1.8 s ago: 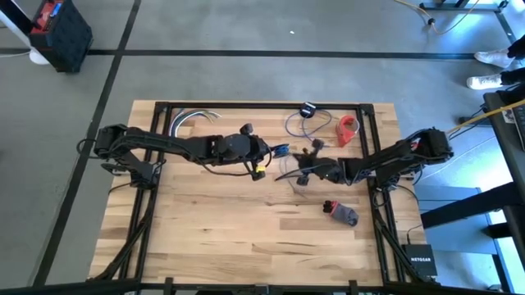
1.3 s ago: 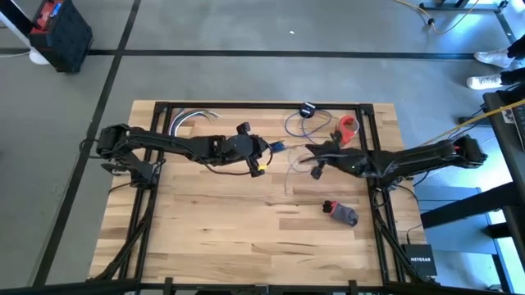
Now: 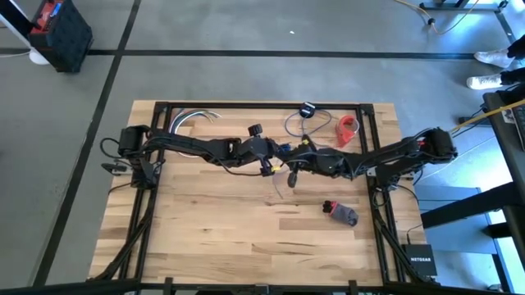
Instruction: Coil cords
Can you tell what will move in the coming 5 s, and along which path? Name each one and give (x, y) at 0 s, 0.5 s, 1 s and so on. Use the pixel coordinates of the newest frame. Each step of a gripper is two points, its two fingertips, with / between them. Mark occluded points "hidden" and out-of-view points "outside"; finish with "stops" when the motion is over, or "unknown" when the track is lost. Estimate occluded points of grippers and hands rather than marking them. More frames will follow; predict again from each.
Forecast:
thin white cord: (279, 175) (279, 173) (280, 171) (282, 170) (281, 170) (279, 170) (276, 176) (272, 186) (271, 188) stops
robot's right gripper: (275, 154)/(275, 154) (278, 156)/(278, 156) (289, 160)/(292, 153) (298, 163)/(301, 154) (284, 159)/(286, 150) (284, 152)/(284, 150) (297, 148)/(297, 147) (294, 157)/(294, 157) (291, 154)/(291, 154) (279, 154)/(279, 154) (277, 155)/(277, 155)

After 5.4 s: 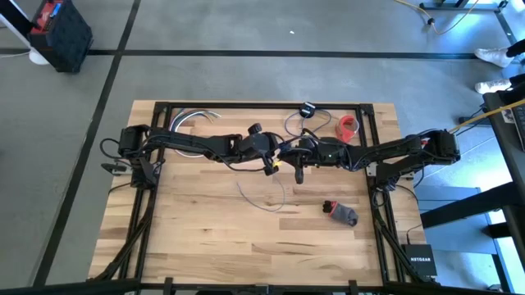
thin white cord: (267, 190) (273, 190) (273, 188) (274, 188) (274, 187) (272, 187) (273, 186) (273, 182) (272, 176) stops
blue cord spool: (283, 147) (283, 147) (285, 149) (285, 149) (285, 149) (287, 149) (280, 157) (274, 158) stops
robot's left gripper: (280, 149)/(280, 149) (281, 148)/(281, 148) (282, 149)/(282, 149) (281, 148)/(281, 148) (282, 148)/(282, 148) (290, 147)/(290, 148) (281, 157)/(281, 157) (268, 155)/(268, 155) stops
robot's right gripper: (278, 155)/(278, 155) (277, 162)/(279, 155) (285, 164)/(286, 157) (288, 170)/(288, 164) (287, 168)/(287, 167) (280, 165)/(280, 165) (284, 161)/(284, 161) (287, 156)/(288, 155) (290, 152)/(290, 152) (293, 156)/(295, 150) (288, 163)/(290, 157)

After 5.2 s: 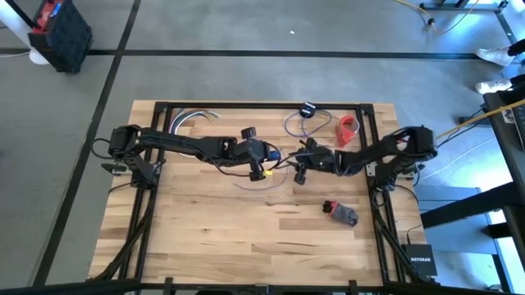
thin white cord: (271, 174) (271, 173) (274, 169) (278, 166) (271, 170) (263, 172) (262, 172) (262, 171) stops
robot's right gripper: (286, 161)/(288, 155) (284, 156)/(286, 150) (285, 154)/(285, 153) (292, 150)/(292, 150) (283, 155)/(283, 155) (268, 159)/(268, 159) (273, 162)/(273, 162) (279, 161)/(280, 159) (288, 173)/(290, 165) (275, 170)/(277, 162) (271, 169)/(271, 167)

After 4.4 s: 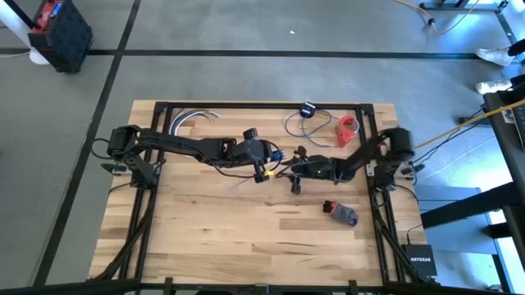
thin white cord: (261, 171) (263, 170) (271, 166) (275, 162) (277, 160) (277, 160) (276, 161) (275, 161) (275, 162) (275, 165) (277, 166)
robot's left gripper: (272, 153)/(272, 153) (272, 153)/(272, 153) (270, 156)/(270, 156) (261, 153)/(261, 153) (266, 152)/(266, 152) (265, 153)/(265, 153) (268, 152)/(268, 152) (274, 155)/(274, 155) (275, 162)/(275, 162) (276, 157)/(276, 157) (275, 157)/(275, 157)
robot's right gripper: (278, 172)/(280, 164) (270, 170)/(271, 165) (277, 165)/(277, 165) (291, 160)/(291, 160) (286, 159)/(286, 158) (284, 164)/(284, 164) (277, 160)/(277, 160) (268, 163)/(268, 162) (266, 164)/(266, 161) (267, 180)/(266, 173) (272, 175)/(272, 168)

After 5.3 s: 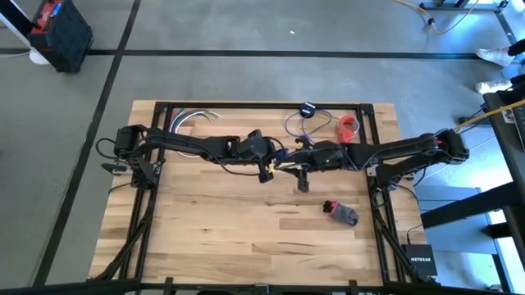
thin white cord: (278, 166) (279, 171) (279, 174) (279, 174) (277, 170) (277, 170) (280, 166) (284, 156) (287, 147) (288, 148) (282, 151)
blue cord spool: (280, 154) (277, 159) (276, 161) (276, 161) (275, 161) (275, 162) (274, 163) (272, 159) (271, 152) (270, 149) (271, 147)
robot's left gripper: (277, 156)/(277, 156) (272, 160)/(272, 160) (270, 160)/(270, 160) (271, 160)/(271, 160) (271, 160)/(271, 160) (271, 160)/(271, 160) (271, 161)/(271, 161) (269, 161)/(269, 161) (263, 150)/(263, 151) (260, 146)/(260, 146) (267, 149)/(267, 149)
robot's right gripper: (280, 169)/(280, 162) (301, 172)/(302, 165) (293, 170)/(295, 164) (278, 174)/(279, 168) (270, 177)/(272, 171) (270, 182)/(271, 176) (276, 175)/(276, 175) (295, 162)/(295, 162) (300, 155)/(300, 155) (304, 155)/(304, 155) (291, 156)/(291, 156)

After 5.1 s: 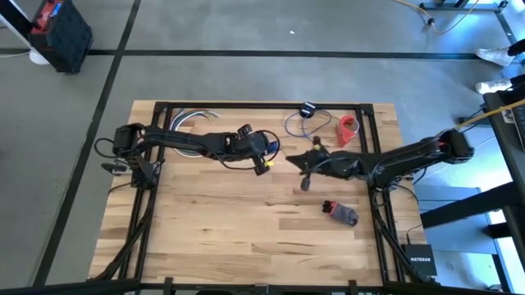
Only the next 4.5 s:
thin white cord: (281, 152) (275, 156) (276, 158) (276, 160) (279, 166) (282, 170) (281, 168) (280, 167) (279, 166) (278, 163)
blue cord spool: (272, 147) (274, 146) (275, 149) (276, 152) (274, 158) (274, 159) stops
robot's left gripper: (267, 148)/(267, 148) (270, 146)/(270, 146) (272, 153)/(272, 153) (274, 153)/(275, 153) (270, 158)/(270, 158) (267, 159)/(267, 159) stops
robot's right gripper: (287, 158)/(287, 157) (268, 164)/(268, 164) (268, 162)/(268, 161) (270, 164)/(270, 164) (283, 162)/(283, 162) (287, 154)/(287, 154) (288, 158)/(290, 152) (284, 171)/(286, 162) (273, 166)/(275, 158) (279, 156)/(279, 156)

